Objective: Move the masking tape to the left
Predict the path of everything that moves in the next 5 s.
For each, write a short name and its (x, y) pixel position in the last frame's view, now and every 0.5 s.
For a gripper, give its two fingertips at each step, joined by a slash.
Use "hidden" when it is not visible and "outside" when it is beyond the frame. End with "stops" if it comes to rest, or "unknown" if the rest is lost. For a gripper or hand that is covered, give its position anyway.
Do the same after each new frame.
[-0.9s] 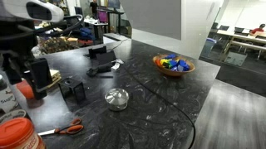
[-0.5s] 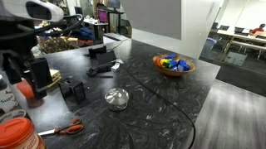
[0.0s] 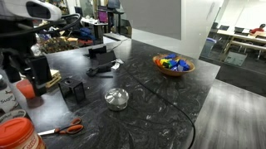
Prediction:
gripper: (40, 94)/(16, 82) (43, 73)/(16, 70) (46, 67)/(20, 66) (46, 67)/(20, 66) (46, 67)/(20, 66) (39, 70)/(11, 71) (41, 87)/(14, 89) (41, 92)/(13, 95) (38, 103)/(11, 106) (37, 116)/(11, 119) (37, 118)/(20, 120)

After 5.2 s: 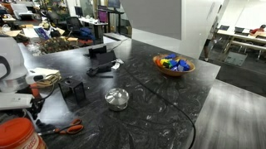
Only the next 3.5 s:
dark roll of masking tape: (14, 120) (13, 120) (17, 98) (35, 72) (47, 69) (57, 72) (67, 75) (69, 76)
gripper: (35, 118)/(23, 119) (31, 118)/(29, 118) (34, 98)/(31, 99) (48, 66)/(46, 66) (64, 62)/(62, 63) (72, 68)/(71, 68) (76, 73)/(73, 74) (80, 71)/(71, 73)

